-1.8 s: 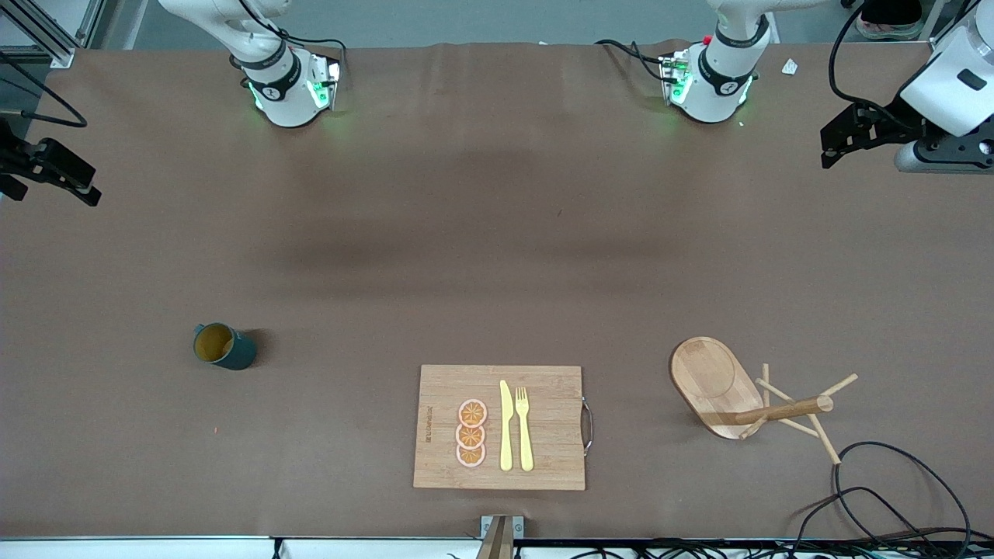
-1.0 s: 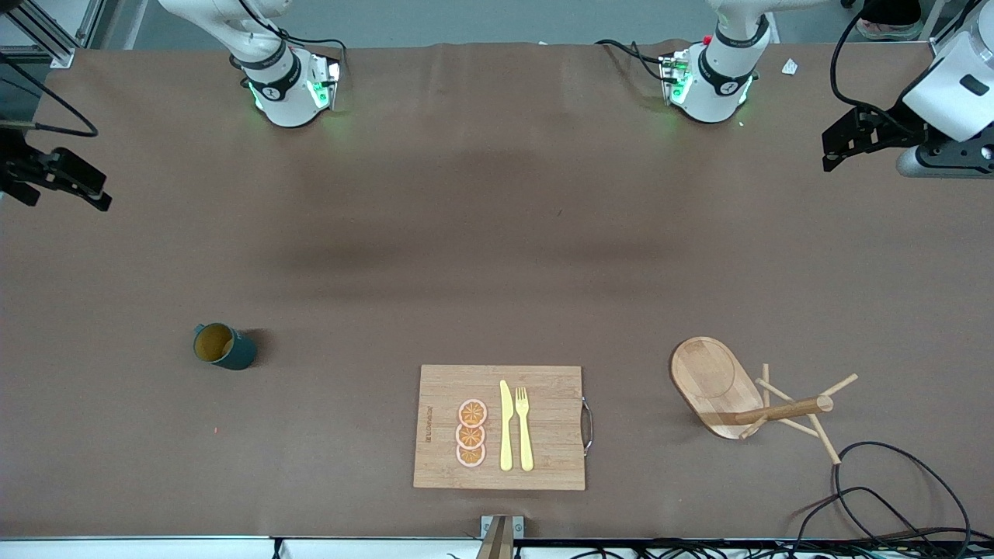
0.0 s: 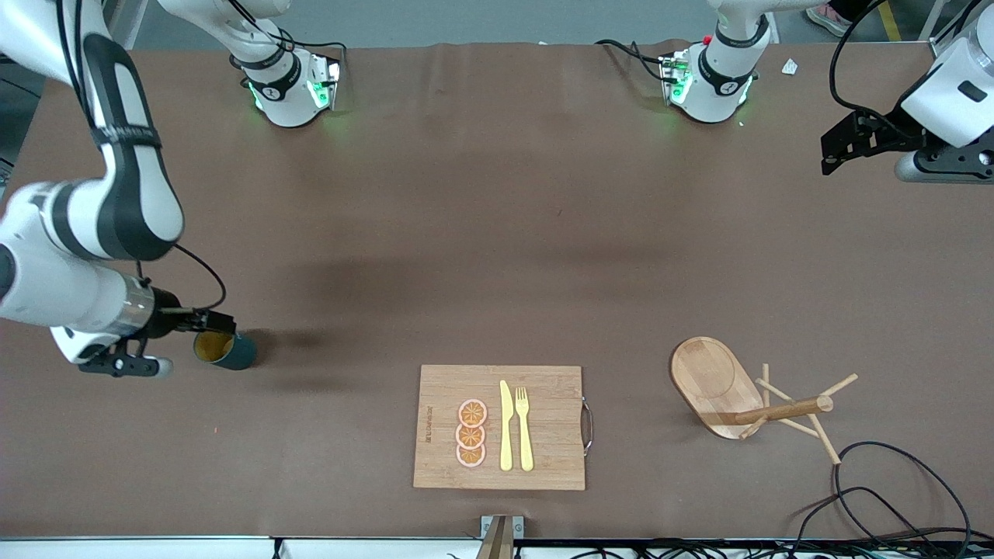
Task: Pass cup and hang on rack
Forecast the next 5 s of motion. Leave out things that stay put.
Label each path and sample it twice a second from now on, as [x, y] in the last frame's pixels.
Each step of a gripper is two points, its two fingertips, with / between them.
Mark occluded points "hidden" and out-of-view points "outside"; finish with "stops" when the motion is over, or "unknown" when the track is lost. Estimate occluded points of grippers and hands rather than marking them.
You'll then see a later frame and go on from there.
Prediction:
dark teal cup: [224, 346] [224, 346] [225, 351] [227, 357] [273, 343] [369, 314] hidden hidden hidden hidden [494, 284]
robot's left gripper: [825, 170]/[895, 172] [824, 173]/[892, 175] [823, 173]/[892, 176] [823, 173]/[891, 176] [820, 173]/[888, 177] [817, 173]/[886, 177] [814, 173]/[883, 176] [812, 176]/[880, 180] [789, 178]/[856, 178] [760, 197]/[824, 191] [702, 210]/[762, 199]
robot's right gripper: [184, 324]/[229, 326] [215, 349]/[256, 352] [224, 350]/[243, 351] [230, 354]/[232, 354] [271, 348]/[273, 349] [381, 315]/[383, 315] [478, 282]/[480, 282] [509, 281]/[511, 281] [505, 284]/[512, 286] [494, 284]/[530, 297] [397, 313]/[441, 333]

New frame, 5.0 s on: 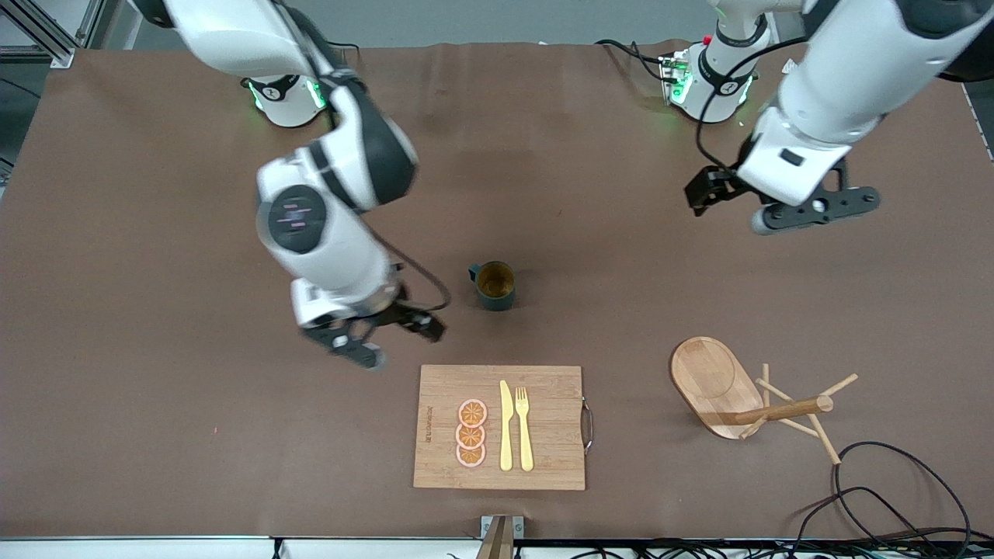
robot's left gripper: [697, 210]/[758, 199] [586, 212]/[641, 194] [497, 223]/[542, 200] [455, 251]/[492, 226] [452, 259]/[482, 235] [456, 275]/[484, 253] [455, 278]/[483, 258] [457, 281]/[486, 262] [462, 283]/[490, 265] stops
robot's right gripper: [387, 316]/[432, 336] [210, 345]/[258, 365] [95, 332]/[149, 343] [53, 284]/[112, 289] [40, 256]/[100, 260] [42, 257]/[103, 261] [40, 259]/[102, 263] [46, 260]/[109, 262] [38, 263]/[103, 265] [40, 253]/[105, 256] [36, 248]/[102, 251]

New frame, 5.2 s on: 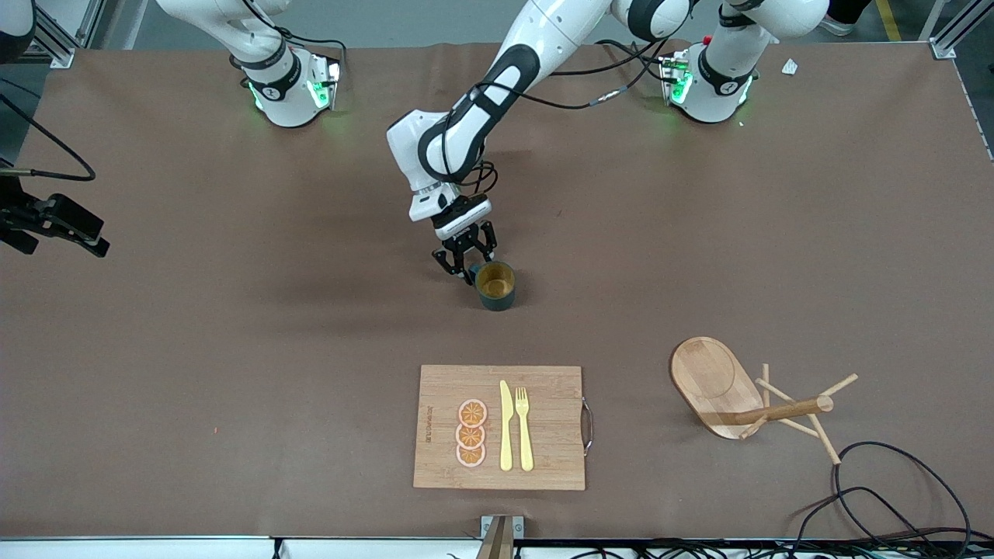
dark teal cup: [494, 284] [494, 284] [494, 283] [508, 286] [547, 299] [584, 313] [613, 329] [650, 345] [693, 361] [721, 373] [731, 380]
robot's left gripper: [471, 283]/[492, 269] [474, 281]/[489, 272] [477, 279]/[484, 274] [471, 275]/[479, 270] [494, 289]/[501, 282] [551, 305]/[557, 295] [563, 310]/[566, 299] [660, 346]/[658, 333] [719, 355]/[719, 344] [718, 363]/[718, 352] [733, 372]/[733, 361]
robot's right gripper: [36, 248]/[102, 251] [36, 248]/[102, 251] [36, 248]/[102, 251] [36, 248]/[102, 251] [37, 248]/[103, 251] [39, 248]/[105, 250] [42, 248]/[108, 250] [43, 248]/[110, 250] [46, 243]/[112, 245] [54, 234]/[118, 236] [54, 233]/[118, 235]

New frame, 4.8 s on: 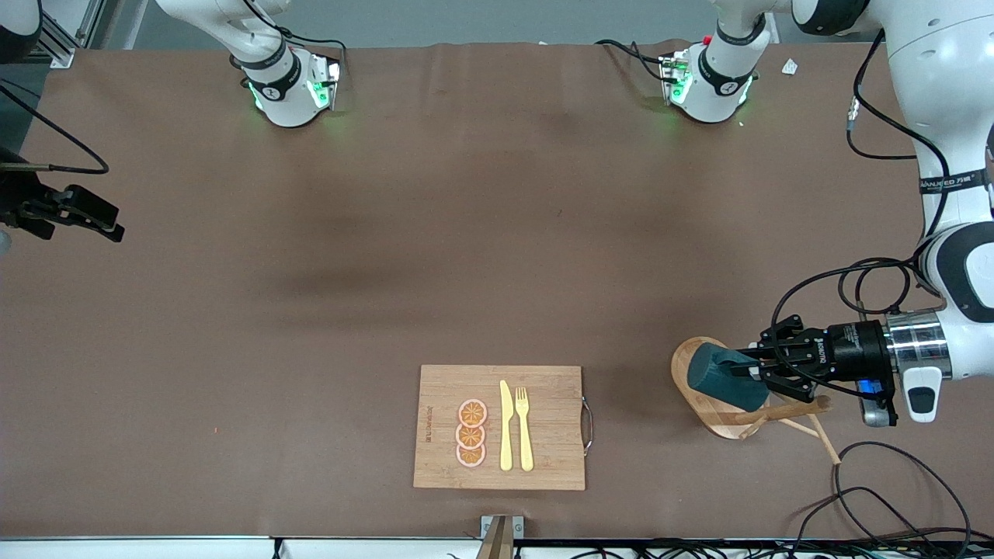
dark teal cup: [727, 377] [740, 385] [750, 391] stops
robot's left gripper: [732, 370]/[732, 359] [746, 379]/[745, 368] [755, 385]/[753, 374] [768, 392]/[764, 380] [767, 393]/[764, 382] [767, 394]/[764, 383] [766, 394]/[763, 383] [767, 394]/[764, 382] [767, 394]/[764, 382] [775, 405]/[765, 372] [794, 410]/[777, 360]

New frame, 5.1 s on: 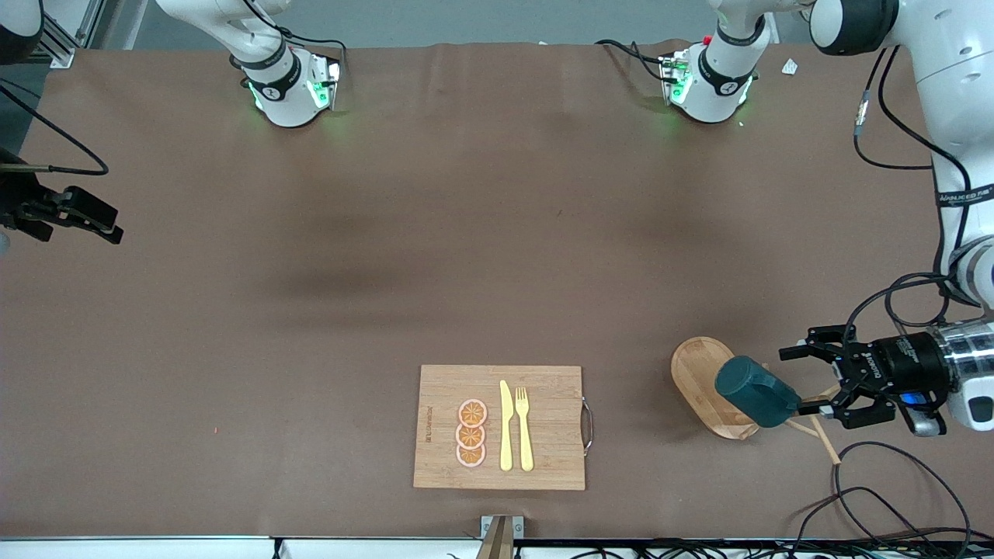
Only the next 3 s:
robot's left gripper: [799, 409]/[781, 358] [825, 387]/[805, 337] [776, 336]/[790, 301] [789, 303]/[835, 283] [837, 258]/[899, 251] [882, 217]/[948, 210] [866, 189]/[933, 185]

